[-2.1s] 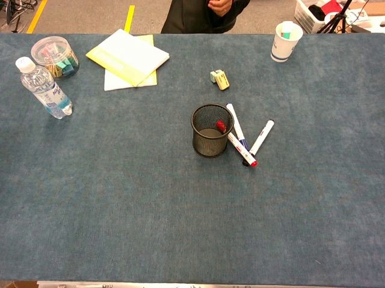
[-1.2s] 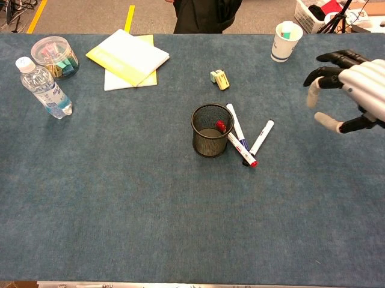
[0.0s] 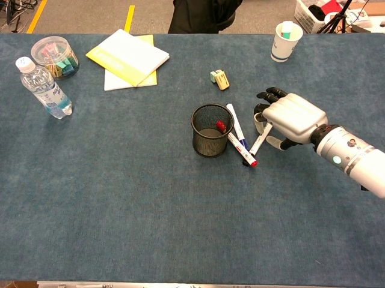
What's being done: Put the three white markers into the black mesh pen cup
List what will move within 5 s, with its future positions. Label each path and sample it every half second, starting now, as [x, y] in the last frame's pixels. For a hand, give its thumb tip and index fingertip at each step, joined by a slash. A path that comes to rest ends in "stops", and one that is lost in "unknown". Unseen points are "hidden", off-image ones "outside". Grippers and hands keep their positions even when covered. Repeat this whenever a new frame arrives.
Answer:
white marker with black cap: [259, 142] [259, 142] [260, 142] [261, 143] [262, 137] [262, 112] [248, 85] [219, 101] [209, 124] stops
five-fingered robot hand: [267, 139]/[261, 133] [268, 136]/[262, 130] [269, 137]/[264, 130] [270, 136]/[266, 131] [272, 129]/[268, 123] [274, 99]/[268, 93] [260, 65]/[252, 60] [226, 85]/[209, 79] [231, 102]/[186, 84] [254, 95]/[215, 64] [274, 121]/[243, 94]

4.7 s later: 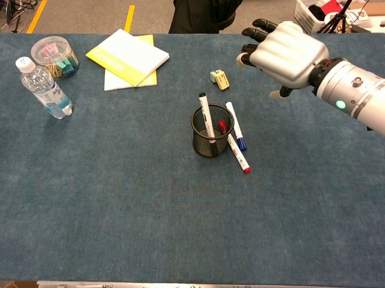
white marker with blue cap: [236, 126] [236, 126] [236, 126] [236, 126] [238, 126] [245, 128] [247, 128] [256, 129] [283, 133] [298, 135] [299, 136]
five-fingered robot hand: [271, 95]/[239, 62] [276, 138]/[245, 114] [268, 141]/[239, 119] [251, 132]/[227, 110] [249, 128]/[225, 107] [277, 127]/[255, 107] [259, 132]/[238, 111] [268, 136]/[247, 117] [283, 146]/[262, 128] [309, 150]/[289, 133] [313, 156]/[297, 142]

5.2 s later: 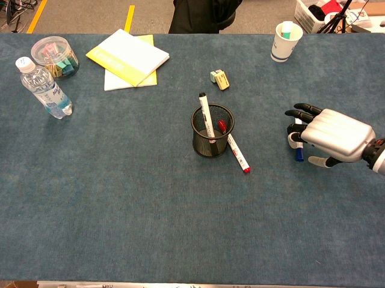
white marker with blue cap: [299, 136] [299, 136] [305, 137] [303, 128] [255, 113] [218, 114] [213, 123] [212, 130] stops
five-fingered robot hand: [309, 160]/[294, 148] [305, 157]/[293, 148] [304, 156]/[297, 149] [298, 145]/[293, 137] [251, 124]/[248, 114] [215, 117]/[212, 105] [213, 120]/[197, 89] [236, 126]/[210, 102] [257, 162]/[232, 150] [256, 180]/[235, 172] [255, 173]/[236, 165]

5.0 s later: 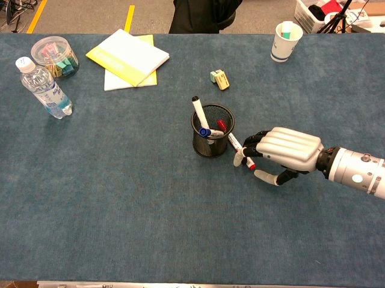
white marker with red cap: [236, 145] [253, 134] [252, 136] [252, 136] [252, 136] [262, 132] [277, 124] [283, 121] [283, 121] [282, 121] [273, 119]
five-fingered robot hand: [255, 173]/[236, 165] [303, 134]/[285, 123] [273, 140]/[256, 130] [247, 125]/[232, 113] [236, 123]/[223, 107] [251, 123]/[237, 115] [277, 120]/[261, 110] [301, 131]/[278, 107] [309, 133]/[286, 116] [295, 138]/[273, 126] [280, 137]/[269, 131]

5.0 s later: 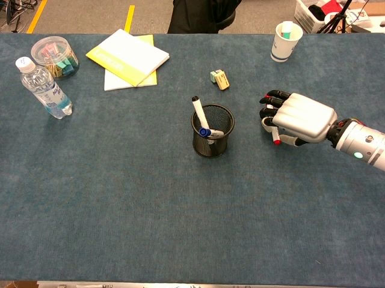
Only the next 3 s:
white marker with red cap: [273, 119] [282, 125] [278, 117] [250, 100] [228, 100] [215, 114] [209, 121]
five-fingered robot hand: [280, 137]/[269, 131] [281, 139]/[275, 134] [277, 130]/[271, 124] [252, 107]/[247, 98] [231, 102]/[227, 92] [221, 114]/[212, 90] [221, 119]/[205, 74]

